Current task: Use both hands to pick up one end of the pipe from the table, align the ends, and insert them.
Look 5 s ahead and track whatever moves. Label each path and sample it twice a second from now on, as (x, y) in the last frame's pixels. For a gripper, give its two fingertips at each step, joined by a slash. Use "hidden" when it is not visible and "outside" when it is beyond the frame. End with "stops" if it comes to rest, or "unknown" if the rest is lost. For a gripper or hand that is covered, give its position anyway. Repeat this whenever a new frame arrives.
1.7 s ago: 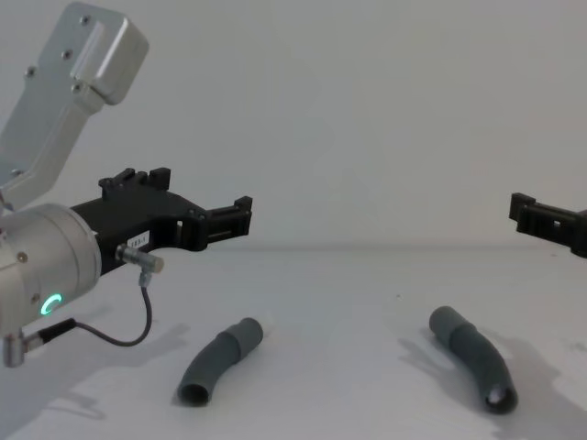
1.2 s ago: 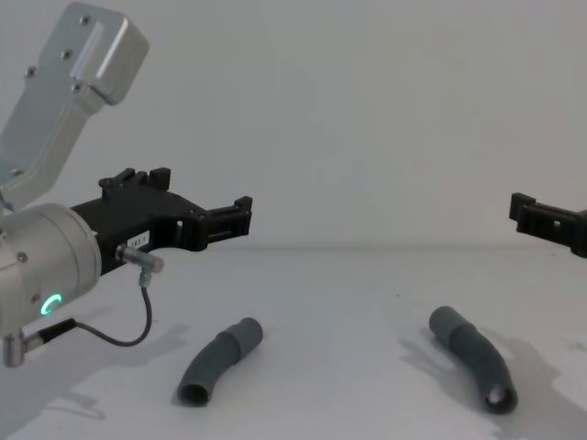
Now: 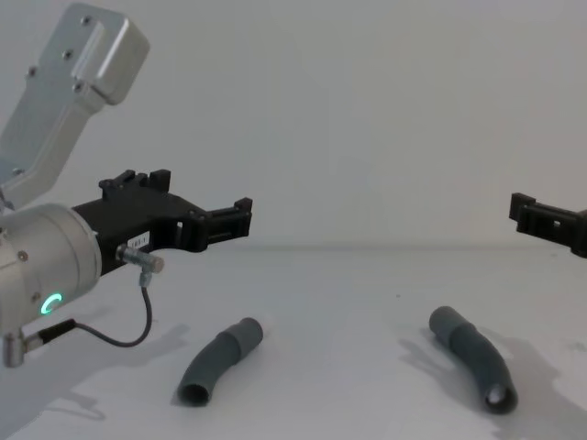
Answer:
gray corrugated pipe with white connector: (223, 355) (223, 355) (223, 355) (223, 355) (223, 355) (223, 355) (224, 355) (228, 356) (233, 357) (236, 356) (236, 346)
robot's left gripper: (168, 177)/(245, 207) (167, 199)/(245, 225) (156, 221)/(238, 245) (151, 252)/(233, 275) (156, 275)/(234, 298) (175, 287)/(248, 312) (193, 302)/(263, 328) (205, 314)/(276, 341) (221, 324)/(280, 347) (232, 345)/(260, 356) (227, 352)/(252, 362)

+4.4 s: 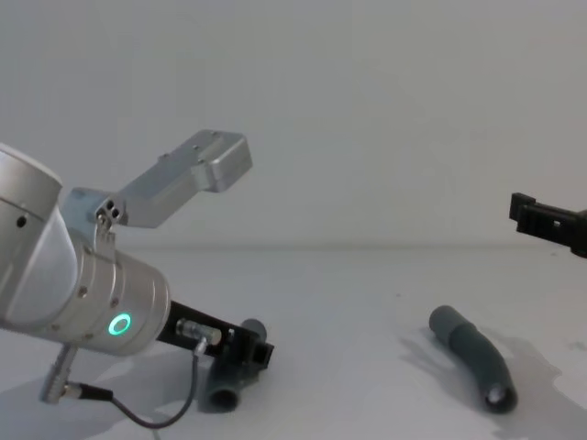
gray corrugated pipe with white connector: (237, 358) (236, 348) (235, 337) (258, 268) (267, 234) (246, 235) (222, 239) (187, 265) (162, 288) (169, 293) (177, 296)
robot's left gripper: (230, 342)/(263, 355) (227, 352)/(253, 363) (234, 325)/(258, 337) (264, 255)/(286, 267) (280, 224)/(298, 237) (276, 221)/(288, 235) (253, 233)/(254, 247) (212, 271)/(201, 284) (196, 290)/(183, 303) (207, 295)/(196, 308) (212, 296)/(201, 310)
robot's right gripper: (514, 202)/outside (514, 202)/outside (514, 202)/outside (514, 202)/outside (514, 202)/outside (514, 202)/outside (514, 202)/outside (514, 202)/outside (514, 202)/outside (513, 203)/outside (489, 238)/(569, 224)

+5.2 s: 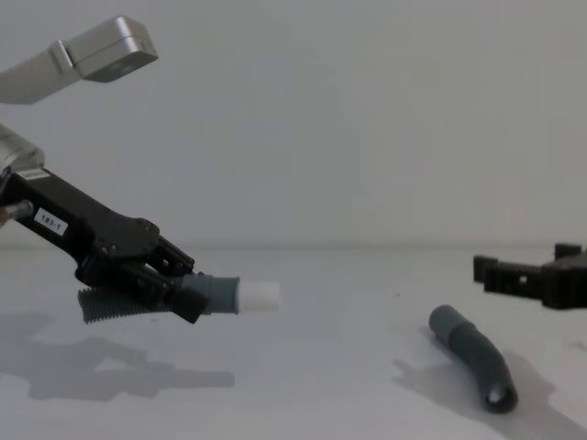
gray corrugated pipe with socket: (477, 354) (477, 354) (478, 352) (482, 349) (482, 336) (468, 309) (446, 279) (429, 271) (419, 283) (413, 312) (402, 329)
robot's right gripper: (478, 262)/(556, 246) (447, 336)/(520, 312) (448, 353)/(520, 326) (467, 355)/(520, 337) (481, 347)/(499, 341) (459, 315)/(475, 308) (438, 286)/(450, 275) (422, 280)/(431, 264) (417, 292)/(420, 272) (412, 323)/(410, 298) (404, 342)/(398, 314)

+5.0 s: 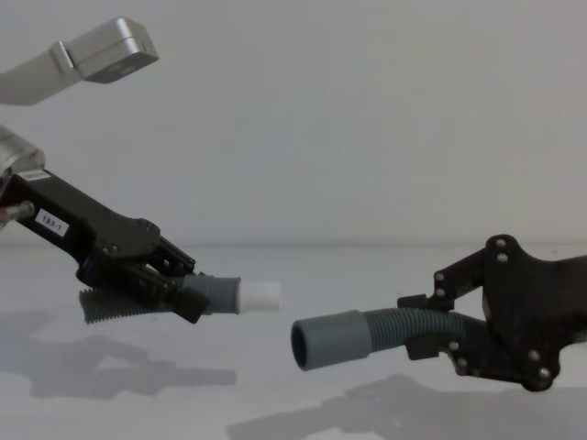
gray corrugated pipe with socket: (402, 329) (414, 333) (412, 324) (410, 314) (409, 308) (405, 302) (400, 298) (392, 295) (387, 293) (382, 291) (380, 293)
robot's right gripper: (404, 342)/(398, 314) (414, 345)/(408, 317) (422, 345)/(417, 319) (411, 328)/(408, 303) (409, 319)/(407, 296) (407, 314)/(406, 291) (400, 309)/(400, 287) (391, 305)/(391, 283) (386, 305)/(387, 283) (382, 304)/(383, 281) (378, 305)/(379, 283)

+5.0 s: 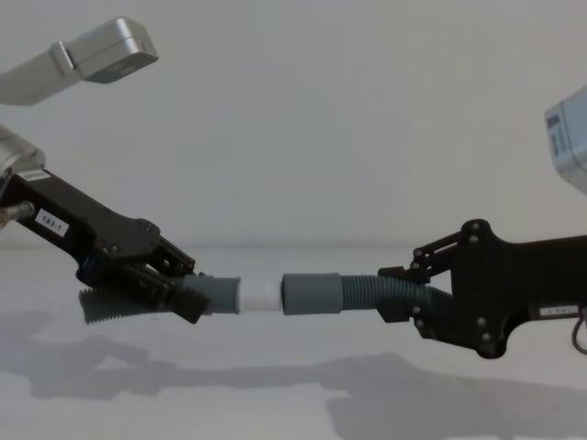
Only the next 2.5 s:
gray corrugated pipe with socket: (380, 293) (377, 293) (371, 296) (362, 296) (357, 293) (352, 289)
robot's right gripper: (378, 305)/(379, 283) (375, 306)/(376, 283) (368, 308)/(369, 285) (362, 311)/(362, 288) (361, 310)/(361, 287) (352, 301)/(353, 278)

